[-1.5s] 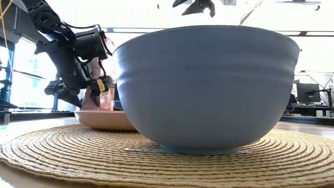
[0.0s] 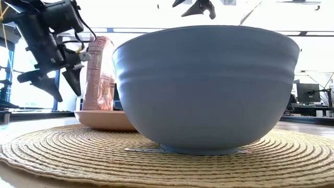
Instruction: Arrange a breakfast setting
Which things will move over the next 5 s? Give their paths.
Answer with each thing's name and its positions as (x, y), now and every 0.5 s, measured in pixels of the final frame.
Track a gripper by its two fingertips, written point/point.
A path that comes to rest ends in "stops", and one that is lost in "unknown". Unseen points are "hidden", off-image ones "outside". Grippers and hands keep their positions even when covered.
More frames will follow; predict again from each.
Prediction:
robot's left gripper: (63, 99)/(79, 94) (79, 81)/(89, 67) (109, 42)/(111, 22) (118, 19)/outside (118, 20)/(117, 0) (117, 25)/(116, 6) (117, 26)/(116, 7) (116, 27)/(116, 9) (116, 31)/(116, 13) stops
robot's right gripper: (171, 12)/(178, 21) (162, 9)/(169, 20) (156, 13)/(162, 23) (159, 21)/(166, 28) (156, 43)/(165, 49) (160, 50)/(169, 54) (159, 57)/(168, 61) (158, 67)/(167, 70) (160, 69)/(165, 72) (161, 64)/(164, 65) (164, 62)/(164, 62)

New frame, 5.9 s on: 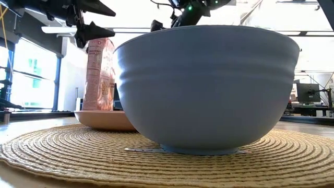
toasted bagel half: hidden hidden (166, 18) (160, 11) (163, 9) (164, 20) (158, 33) (152, 47) (131, 66) (114, 84) (114, 95)
robot's left gripper: (115, 34)/(116, 17) (115, 34)/(115, 17) (115, 34)/(115, 17) (115, 33)/(115, 17) (117, 19)/outside outside outside (119, 3)/outside (119, 6)/outside stops
robot's right gripper: (163, 58)/(163, 58) (166, 45)/(166, 45) (168, 21)/(168, 21) outside outside (167, 10)/(167, 11) (166, 23)/(166, 23) (156, 43)/(156, 43) (142, 54)/(142, 54) (121, 67)/(121, 68) (122, 80)/(122, 80)

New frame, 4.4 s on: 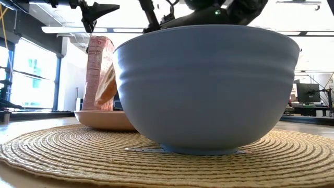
toasted bagel half: (114, 81) (114, 92) (115, 98) (117, 103) (117, 105) (116, 106) hidden hidden hidden hidden hidden
robot's left gripper: (119, 6)/outside (119, 8)/outside (119, 8)/outside (118, 11)/outside (118, 11)/outside (118, 9)/outside (117, 13)/outside (117, 14)/outside (117, 13)/outside (117, 12)/outside (118, 15)/outside
robot's right gripper: (123, 66)/(123, 66) (121, 79)/(121, 79) (123, 84)/(125, 86) (126, 89)/(131, 96) (124, 85)/(133, 99) (123, 86)/(133, 102) (133, 79)/(141, 90) (139, 58)/(146, 68) (183, 34)/(190, 43) (215, 29)/(222, 37) (237, 31)/(244, 39)

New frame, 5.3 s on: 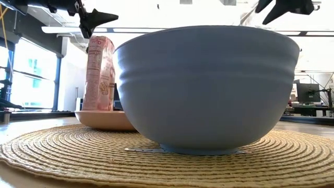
robot's left gripper: (118, 17)/outside (118, 18)/outside (118, 18)/outside (117, 16)/outside (115, 10)/outside (114, 11)/outside stops
robot's right gripper: (252, 23)/(258, 31) (279, 13)/(283, 24) (292, 6)/(296, 18) (317, 3)/(323, 20) outside outside outside outside outside outside outside

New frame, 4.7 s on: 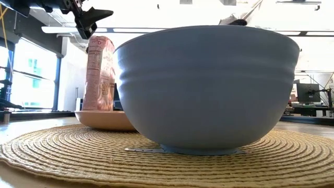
dark red apple: hidden hidden hidden hidden (282, 1) (272, 2) (258, 3) (248, 2) (238, 1) (234, 1) (227, 3)
robot's right gripper: outside outside outside outside outside/(324, 8) (262, 8)/(274, 19) (255, 8)/(267, 19) outside/(256, 14) outside/(241, 13) stops

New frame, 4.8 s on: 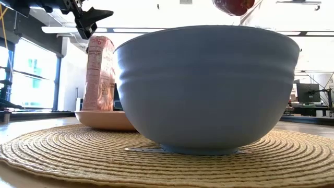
dark red apple: (233, 1) (213, 8) (193, 14) (177, 19) hidden hidden hidden hidden hidden hidden hidden
robot's right gripper: (225, 0)/(239, 14) outside/(232, 14) (189, 23)/(202, 36) (168, 34)/(179, 45) (165, 55)/(175, 65) (154, 73)/(163, 82) (153, 97)/(163, 103) (155, 102)/(165, 108) (158, 109)/(170, 116) (158, 109)/(172, 116) (166, 78)/(178, 91)

